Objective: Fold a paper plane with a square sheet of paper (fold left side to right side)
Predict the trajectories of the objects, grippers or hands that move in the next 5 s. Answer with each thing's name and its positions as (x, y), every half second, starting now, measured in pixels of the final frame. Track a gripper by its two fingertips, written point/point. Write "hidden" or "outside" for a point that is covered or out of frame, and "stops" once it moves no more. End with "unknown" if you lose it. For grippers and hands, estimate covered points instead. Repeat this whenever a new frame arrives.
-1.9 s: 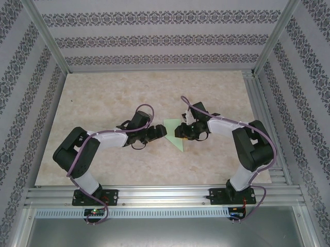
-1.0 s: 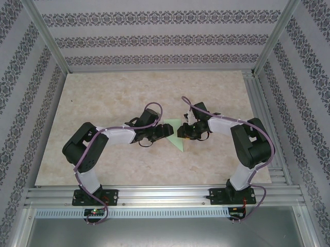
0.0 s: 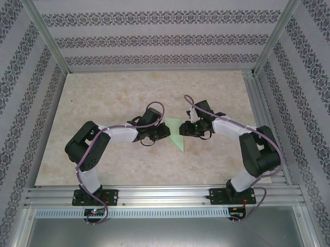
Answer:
robot's left gripper: (167, 135)/(169, 134) (169, 131)/(170, 131) (169, 131)/(170, 131) (170, 131)/(171, 131) (170, 131)/(171, 131) (170, 130)/(171, 130) (168, 132)/(171, 131) (160, 124)/(169, 120) (159, 130)/(164, 127) (171, 135)/(175, 132) (173, 136)/(177, 134)
robot's right gripper: (180, 133)/(185, 134) (175, 145)/(182, 143) (177, 146)/(183, 144) (177, 147)/(184, 144) (177, 145)/(183, 142) (177, 147)/(182, 144) stops

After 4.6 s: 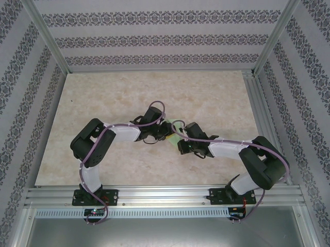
robot's right gripper: (179, 146)/(180, 146) (178, 145)/(179, 145) (178, 146)/(181, 145) (182, 133)/(186, 134) (178, 129)/(181, 130) (179, 128)/(179, 128) (180, 130)/(180, 130) (181, 130)/(181, 130) stops

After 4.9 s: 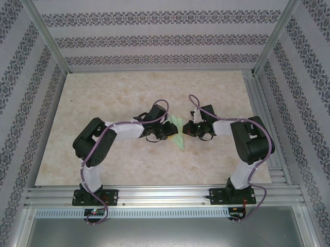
robot's left gripper: (173, 135)/(177, 133) (180, 130)/(181, 129) (177, 131)/(178, 131) stops
robot's right gripper: (182, 132)/(182, 132) (182, 132)/(182, 132) (182, 132)/(182, 132) (181, 130)/(183, 131) (178, 137)/(181, 138) (178, 143)/(180, 144) (179, 144)/(181, 145) (179, 146)/(181, 146) (180, 148)/(181, 149) (181, 151)/(182, 151) (184, 153)/(185, 153)

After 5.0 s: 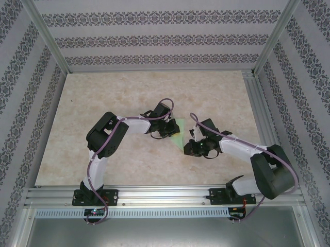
robot's left gripper: (178, 133)/(178, 132) (178, 133)/(178, 132) (178, 132)/(178, 132) (172, 125)/(173, 124) (178, 134)/(179, 134) (181, 136)/(181, 136) (181, 139)/(181, 138) (180, 138)/(181, 137) (179, 136)/(180, 136) (175, 126)/(176, 126) (168, 116)/(169, 115)
robot's right gripper: (184, 153)/(185, 154) (178, 145)/(180, 145) stops

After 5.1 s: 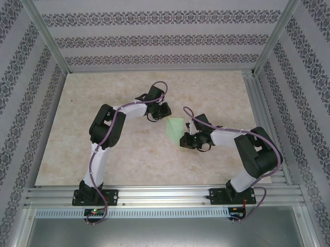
light green paper sheet: (176, 132) (177, 133) (178, 133) (178, 133) (178, 133) (178, 133) (178, 133) (179, 133) (181, 123) (185, 108) (187, 108)
robot's left gripper: (167, 115)/(169, 114) (151, 106)/(156, 104) (159, 130)/(165, 127) (169, 131)/(176, 129) (170, 130)/(177, 128) (172, 130)/(178, 128) (175, 130)/(180, 128) (177, 130)/(178, 129) (182, 117)/(182, 117) (185, 100)/(186, 100) (190, 96)/(190, 96)
robot's right gripper: (180, 146)/(181, 146) (183, 144)/(186, 145) (186, 133)/(191, 135) (184, 136)/(188, 137) (183, 134)/(184, 134) (184, 134)/(184, 134) (185, 134)/(185, 134) (186, 130)/(191, 132) (193, 122)/(202, 129) (191, 118)/(194, 124) (187, 120)/(188, 124)

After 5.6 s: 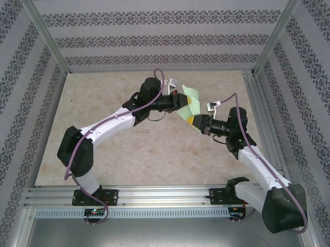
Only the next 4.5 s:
light green paper sheet: (190, 107) (190, 110) (190, 114) (189, 118) (184, 126) (178, 134) (177, 136) (177, 136) (177, 136) (176, 139)
robot's left gripper: (190, 102)/(190, 101) (182, 105)/(186, 102) (143, 102)/(153, 98) (116, 114)/(129, 109) (107, 116)/(121, 109) (108, 117)/(123, 110) (129, 126)/(141, 120) (158, 131)/(166, 127) (170, 131)/(173, 130) (172, 131)/(172, 131)
robot's right gripper: (187, 121)/(188, 123) (188, 125)/(189, 125) (189, 128)/(189, 128) (195, 130)/(195, 130) (188, 137)/(188, 137) (173, 154)/(180, 143) (171, 145)/(188, 137) (187, 130)/(201, 133) (189, 131)/(200, 135) (187, 131)/(193, 134)

